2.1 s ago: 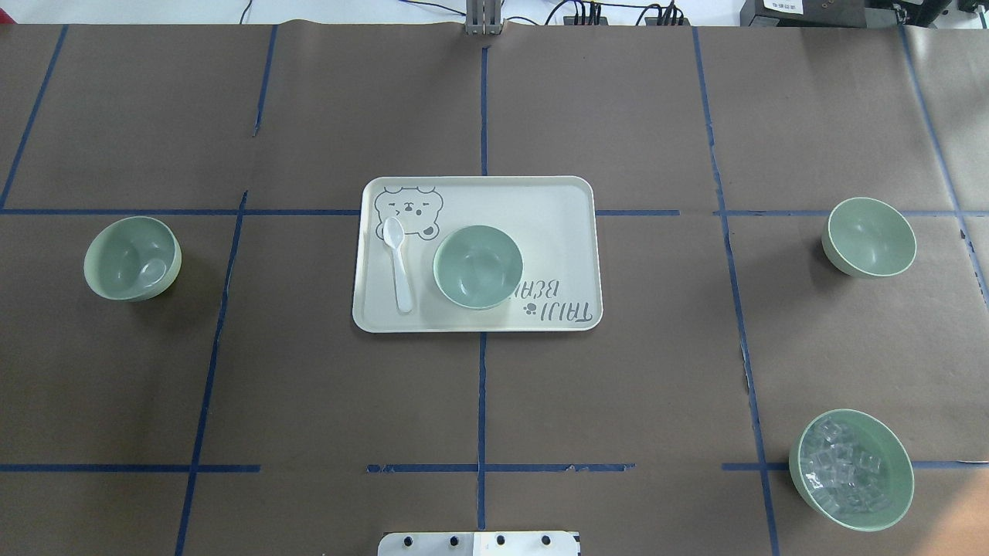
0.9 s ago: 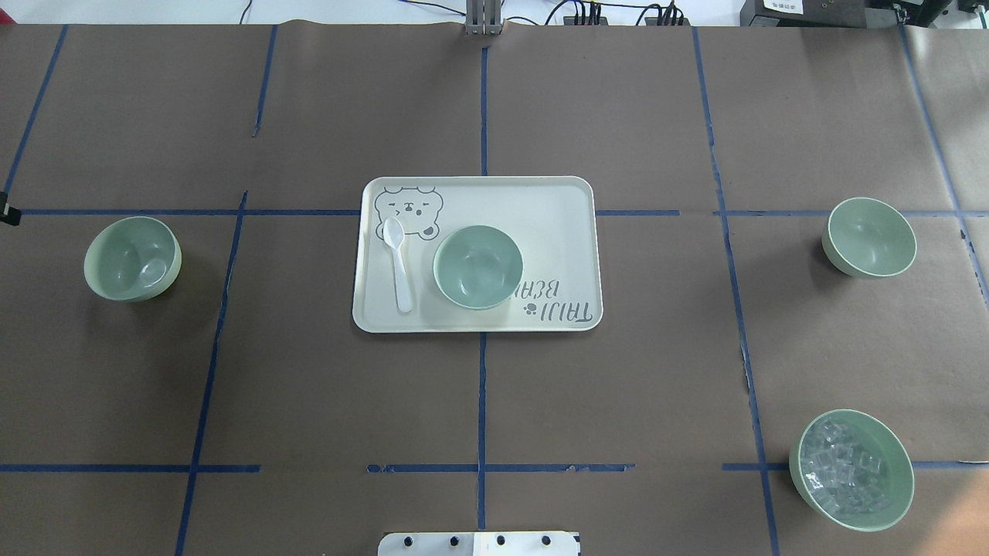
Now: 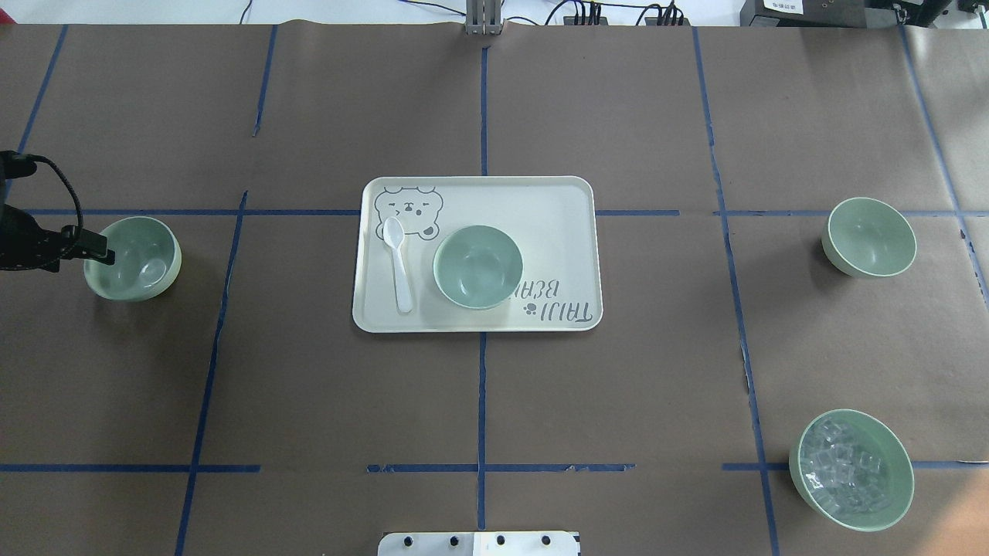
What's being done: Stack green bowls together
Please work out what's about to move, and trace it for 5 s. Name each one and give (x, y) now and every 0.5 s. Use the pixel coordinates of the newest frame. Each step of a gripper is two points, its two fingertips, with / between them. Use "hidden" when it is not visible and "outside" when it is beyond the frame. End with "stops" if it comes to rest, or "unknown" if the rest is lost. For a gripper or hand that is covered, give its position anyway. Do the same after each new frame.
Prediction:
pale green bowl: (133, 258) (133, 258) (133, 258) (144, 256) (166, 217) (177, 199) (190, 181) (225, 166) (320, 166) (418, 207) (462, 232)
pale green bowl: (868, 238) (868, 238) (868, 238) (868, 238) (868, 238) (868, 238) (864, 237) (853, 230) (845, 197) (836, 167) (830, 151)
robot's left gripper: (58, 264)/(111, 258) (78, 274)/(121, 269) (105, 272)/(109, 272) (118, 272)/(121, 271) (130, 231)/(134, 230) (141, 209)/(144, 208) (149, 201)/(153, 200) (182, 180)/(185, 178) (287, 191)/(290, 190) (389, 232)/(392, 230) (429, 258)/(432, 257)
robot's right gripper: outside outside (947, 206)/outside (923, 219)/(979, 219) (900, 229)/(951, 229) (882, 238)/(933, 238) (881, 238)/(910, 238) (880, 236)/(882, 236) (871, 199)/(873, 199) (862, 169)/(864, 169) (855, 159)/(857, 159)

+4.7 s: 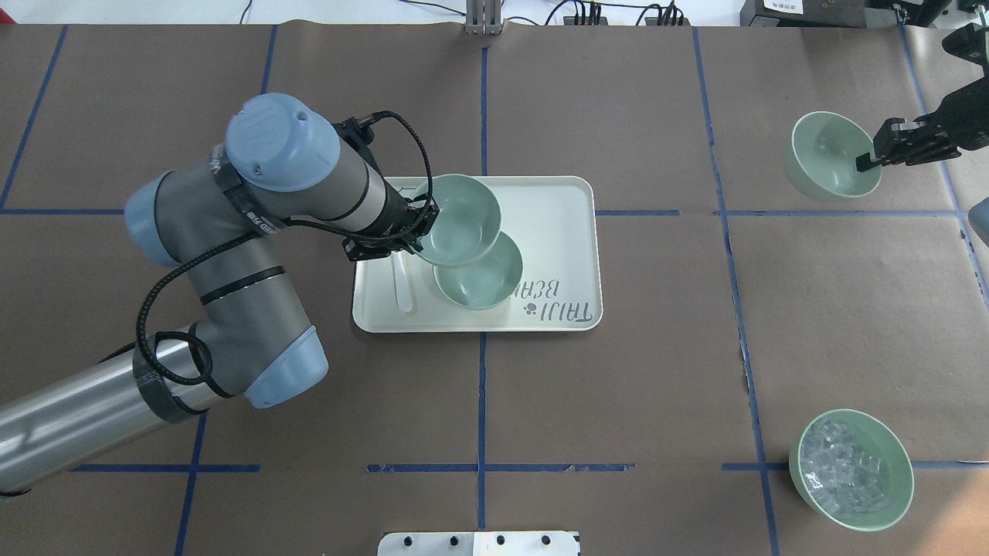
pale green bowl: (453, 221) (467, 238) (479, 249) (479, 259) stops
pale green bowl: (833, 156) (829, 148) (827, 145) (826, 143) (766, 141) (666, 145) (569, 182) (498, 223) (485, 243) (482, 253) (481, 256)
robot's left gripper: (412, 244)/(415, 242) (431, 264)/(434, 263) (442, 270)/(445, 269) (424, 276)/(453, 262) (392, 253)/(447, 230) (308, 201)/(370, 186) (212, 148)/(280, 141) (131, 119)/(202, 122) (110, 117)/(180, 123) stops
robot's right gripper: (859, 165)/(861, 165) (854, 157)/(856, 158) (853, 156)/(855, 157) (853, 156)/(855, 157) (814, 146)/(817, 147) (691, 160)/(694, 161) (597, 188)/(600, 189) (537, 228)/(540, 228) (526, 246)/(529, 246) (513, 244)/(531, 245) (504, 223)/(558, 230)

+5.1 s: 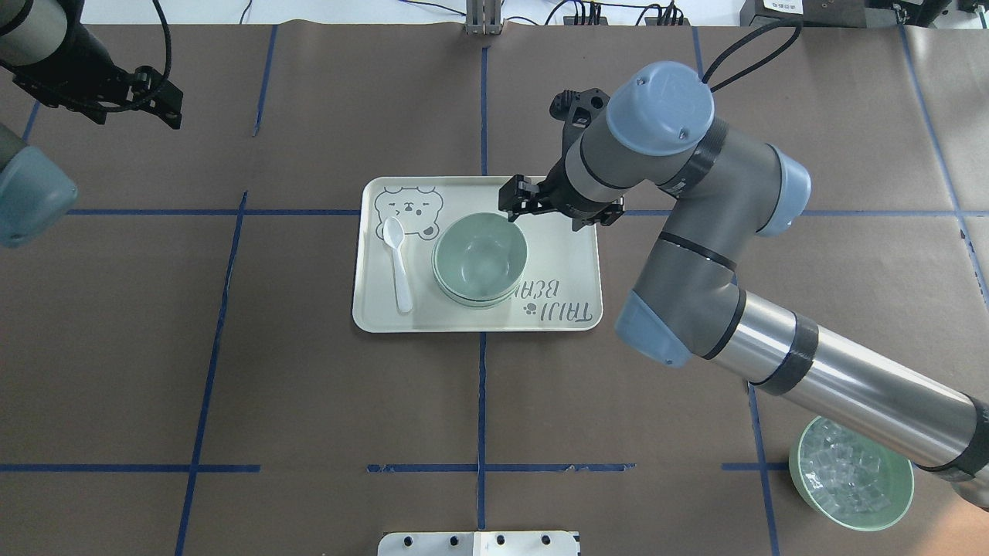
robot's left gripper: (104, 116)/(174, 121) (49, 102)/(120, 112) outside outside outside outside stops
robot's right gripper: (512, 216)/(570, 224) (613, 187)/(674, 187) (779, 170)/(837, 162) (969, 195)/outside outside outside outside outside outside stops

